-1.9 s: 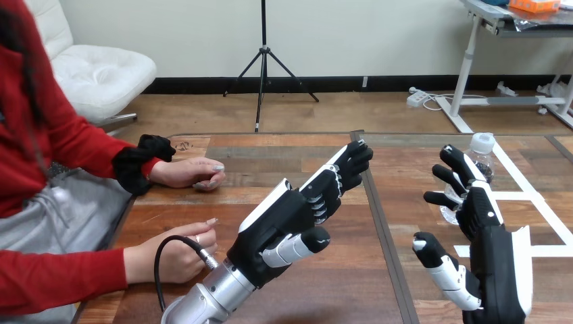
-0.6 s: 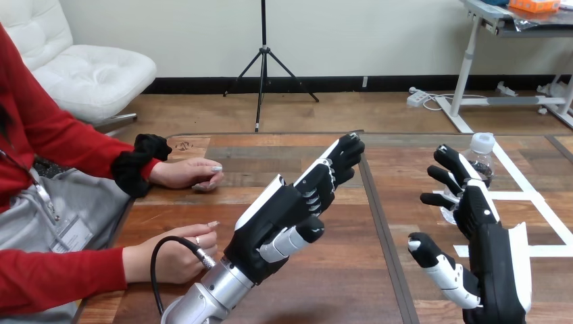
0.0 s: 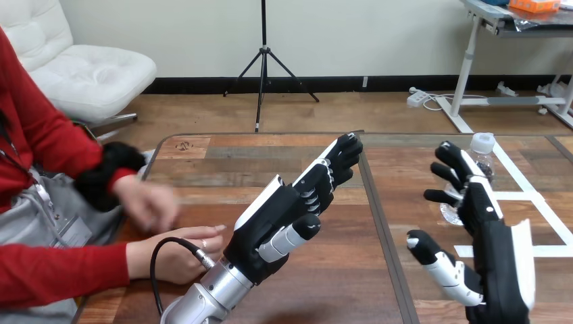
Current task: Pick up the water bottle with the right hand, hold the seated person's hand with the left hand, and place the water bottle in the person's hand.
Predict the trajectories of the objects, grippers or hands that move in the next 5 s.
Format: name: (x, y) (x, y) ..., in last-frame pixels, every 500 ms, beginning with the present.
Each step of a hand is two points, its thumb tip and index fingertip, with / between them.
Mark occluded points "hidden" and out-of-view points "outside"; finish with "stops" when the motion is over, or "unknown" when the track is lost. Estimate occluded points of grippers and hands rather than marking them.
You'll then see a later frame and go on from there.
left robot hand: (317, 225)/(354, 136) (316, 225)/(353, 137) (314, 225)/(351, 137) (314, 226)/(350, 138) (314, 226)/(350, 138) (314, 227)/(350, 139) (313, 229)/(349, 141) (311, 230)/(346, 141) stops
right robot hand: (411, 236)/(444, 145) (427, 231)/(469, 144) (451, 223)/(510, 146) (480, 212)/(552, 149) (495, 207)/(569, 153) (498, 200)/(571, 154) (490, 190)/(564, 151) (480, 190)/(551, 156) (469, 189)/(538, 161) (459, 188)/(526, 166) (455, 187)/(519, 167)
human hand (with ring) on the left: (225, 228)/(223, 241) (232, 236)/(227, 248) (234, 239)/(229, 251) (235, 230)/(235, 243) (223, 224)/(223, 237) (220, 226)/(220, 240) stops
human hand (with black scrunchie) on the right: (154, 225)/(175, 216) (137, 231)/(156, 224) (152, 220)/(166, 216) (183, 214)/(192, 207) (172, 211)/(184, 205) (175, 201)/(189, 199) (209, 166)/(217, 172) (217, 164)/(221, 171) (225, 161)/(226, 170) (231, 159)/(229, 169) (230, 159)/(229, 169)

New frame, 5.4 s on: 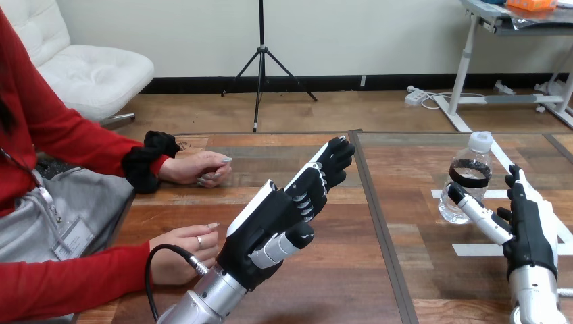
clear water bottle with white cap: (467, 182) (467, 182) (467, 182) (467, 182) (467, 182) (467, 182) (467, 182) (467, 182) (461, 184) (455, 187) (454, 187)
left robot hand: (310, 233)/(345, 139) (308, 233)/(343, 137) (304, 234)/(340, 137) (300, 236)/(336, 136) (296, 239)/(331, 135) (292, 241)/(327, 133) (285, 243)/(318, 129) (275, 250)/(305, 131) (265, 251)/(298, 129) (256, 253)/(291, 127) (253, 255)/(286, 127)
right robot hand: (451, 187)/(514, 167) (448, 186)/(508, 167) (442, 186)/(502, 167) (438, 185)/(499, 166) (435, 183)/(496, 165) (432, 183)/(494, 164) (427, 183)/(494, 160) (434, 180)/(495, 159) (438, 184)/(487, 166) (442, 188)/(478, 172) (444, 188)/(476, 174)

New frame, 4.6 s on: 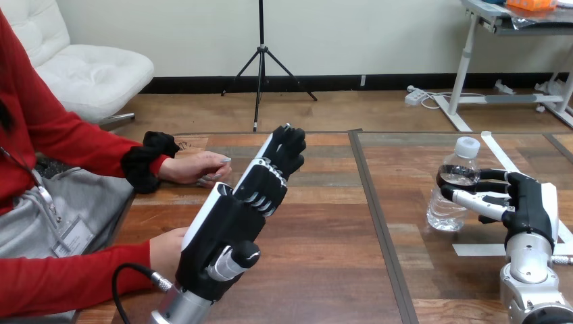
clear water bottle with white cap: (454, 187) (454, 187) (452, 186) (443, 185) (434, 185) stops
left robot hand: (254, 253)/(289, 127) (253, 255)/(285, 127) (251, 254)/(281, 125) (251, 253)/(280, 124) (250, 252)/(281, 124) (252, 251)/(284, 125) (252, 251)/(286, 125) (252, 252)/(287, 126) (250, 254)/(287, 126) (246, 256)/(285, 120) (243, 257)/(279, 116)
right robot hand: (443, 189)/(476, 174) (444, 188)/(476, 174) (443, 186)/(474, 174) (437, 182)/(468, 169) (424, 182)/(459, 166) (413, 185)/(455, 161) (411, 184)/(463, 161) (413, 182)/(470, 164) (416, 182)/(474, 166) (416, 186)/(477, 169) (415, 186)/(477, 170)

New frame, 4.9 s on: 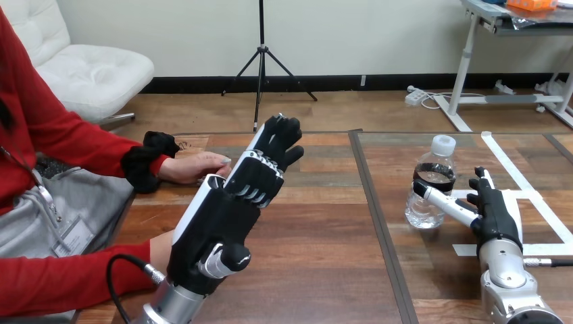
clear water bottle with white cap: (432, 184) (432, 184) (432, 184) (428, 183) (415, 180) (404, 183) (399, 185) (397, 186) (397, 189) (398, 191) (397, 194)
left robot hand: (244, 257)/(280, 116) (240, 259)/(275, 116) (240, 263)/(277, 118) (242, 266)/(275, 120) (238, 268)/(271, 121) (233, 270)/(266, 120) (229, 272)/(261, 122) (225, 273)/(257, 124) (225, 273)/(257, 126) (233, 271)/(262, 126) (244, 267)/(269, 125)
right robot hand: (415, 186)/(478, 170) (411, 185)/(474, 169) (403, 184)/(466, 167) (390, 186)/(456, 166) (379, 193)/(443, 165) (379, 195)/(430, 171) (381, 195)/(421, 179) (379, 196)/(419, 184) (379, 199)/(420, 188) (379, 202)/(422, 190) (378, 206)/(422, 191)

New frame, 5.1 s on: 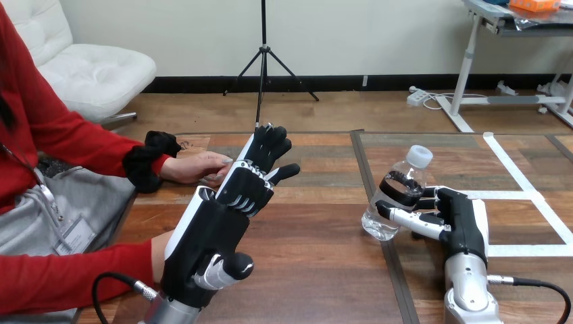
clear water bottle with white cap: (397, 194) (399, 197) (402, 201) (406, 204) (410, 211) (409, 216) (406, 219) (405, 220) stops
left robot hand: (246, 266)/(270, 125) (267, 271)/(287, 133) (288, 277)/(304, 141) (310, 285)/(321, 150) (323, 295)/(326, 157) (331, 302)/(333, 165) (333, 308)/(337, 169) (314, 307)/(321, 168) (285, 300)/(293, 163) (251, 288)/(256, 155) (216, 275)/(218, 147)
right robot hand: (378, 207)/(422, 192) (381, 212)/(424, 191) (384, 218)/(426, 191) (387, 223)/(430, 190) (391, 231)/(434, 191) (390, 239)/(434, 194) (387, 243)/(432, 193) (386, 245)/(431, 191) (385, 247)/(430, 190) (384, 247)/(428, 190) (383, 247)/(425, 189)

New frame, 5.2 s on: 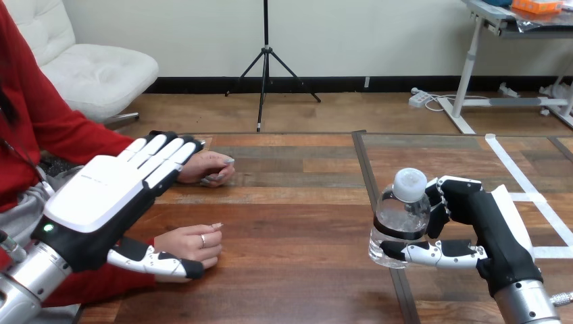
clear water bottle with white cap: (400, 219) (396, 218) (394, 216) (395, 213) (395, 205) (396, 199) (396, 198) (396, 197) (394, 196) (388, 198) (385, 198)
left robot hand: (202, 270)/(203, 144) (185, 277)/(188, 158) (173, 283)/(183, 174) (159, 290)/(176, 189) (152, 293)/(165, 199) (147, 294)/(156, 207) (148, 286)/(155, 209) (148, 278)/(155, 211) (149, 272)/(155, 213) (152, 269)/(153, 215) (152, 268)/(153, 216)
right robot hand: (382, 247)/(424, 189) (377, 245)/(420, 185) (375, 243)/(417, 183) (376, 241)/(418, 182) (376, 234)/(420, 174) (376, 229)/(421, 168) (376, 228)/(421, 168) (376, 226)/(421, 167) (375, 226)/(419, 167) (369, 228)/(412, 169) (365, 228)/(409, 168)
human hand (with ring) on the left: (221, 226)/(221, 237) (222, 226)/(221, 237) (228, 229)/(226, 241) (238, 240)/(233, 251) (240, 241)/(235, 253) (242, 243)/(237, 254) stops

